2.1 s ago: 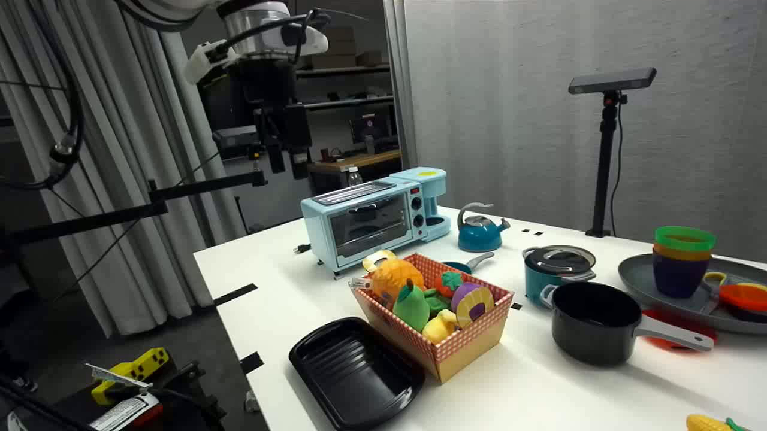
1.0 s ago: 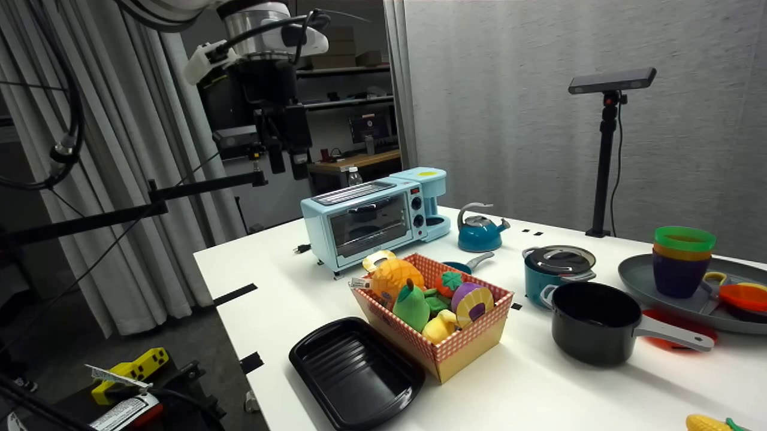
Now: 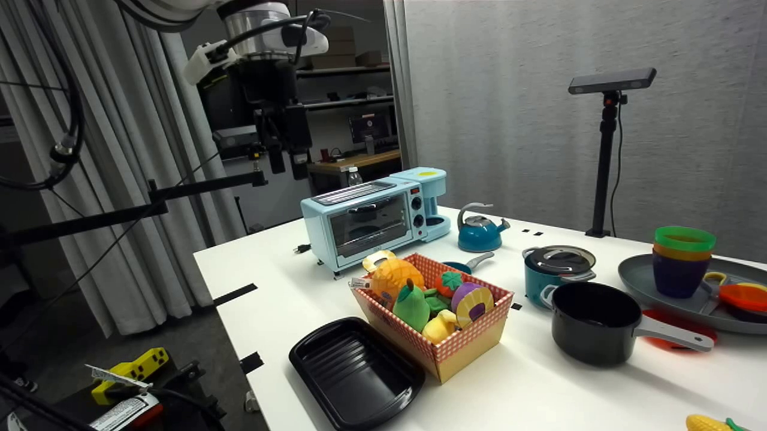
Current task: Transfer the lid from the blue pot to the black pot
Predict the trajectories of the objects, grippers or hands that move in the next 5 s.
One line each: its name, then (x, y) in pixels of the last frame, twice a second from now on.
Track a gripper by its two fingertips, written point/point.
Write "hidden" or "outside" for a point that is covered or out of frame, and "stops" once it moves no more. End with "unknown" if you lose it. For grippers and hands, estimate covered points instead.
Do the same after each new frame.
gripper: (302, 177)/(281, 172) (303, 178)/(282, 173) (336, 178)/(312, 177) (380, 172)/(351, 173) (381, 173)/(353, 174) (403, 184)/(375, 184) (461, 195)/(431, 193) (478, 198)/(449, 197) (487, 204)/(456, 202) (516, 216)/(486, 211) (543, 218)/(513, 211)

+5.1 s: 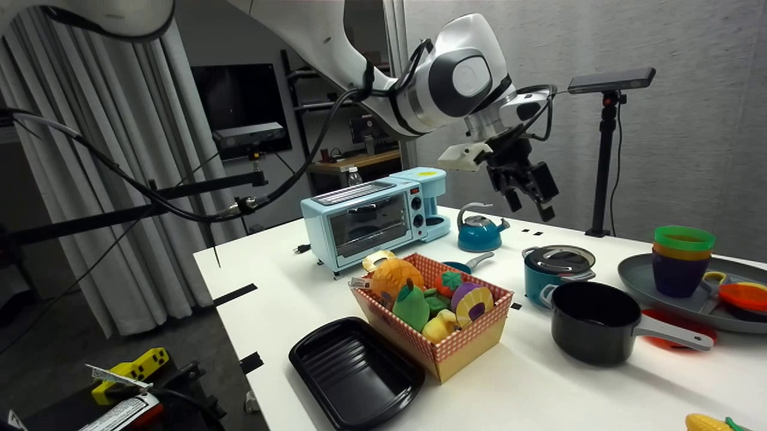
glass pot lid: (562, 259) (562, 259) (562, 259) (563, 258) (567, 257) (569, 248) (571, 236) (574, 239) (581, 261) (589, 283) (593, 296)
gripper: (547, 218)/(517, 210) (566, 234)/(536, 223) (572, 250)/(541, 238) (576, 257)/(546, 245) (571, 259)/(552, 251) (568, 249)/(563, 247) (572, 227)/(567, 225) (574, 235)/(569, 233) (571, 270)/(566, 268) (587, 281)/(581, 279) (590, 293)/(585, 290)

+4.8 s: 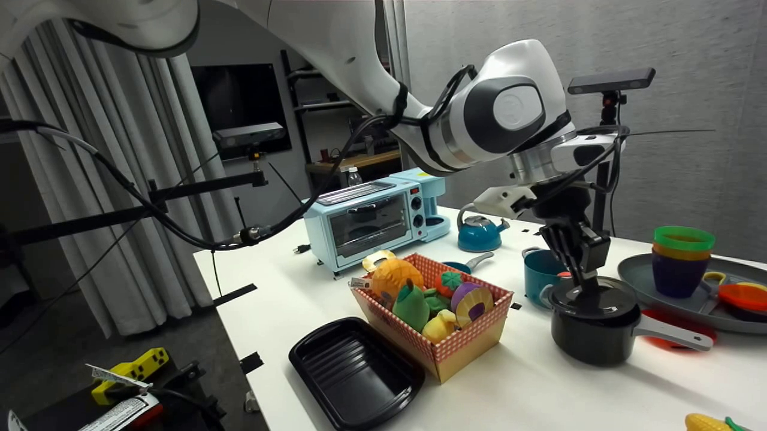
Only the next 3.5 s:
gripper: (591, 291)/(585, 288) (590, 292)/(584, 289) (592, 289)/(586, 286) (601, 294)/(582, 286) (608, 280)/(570, 265) (585, 237)/(547, 229) (542, 208)/(502, 205) (509, 197)/(470, 196)

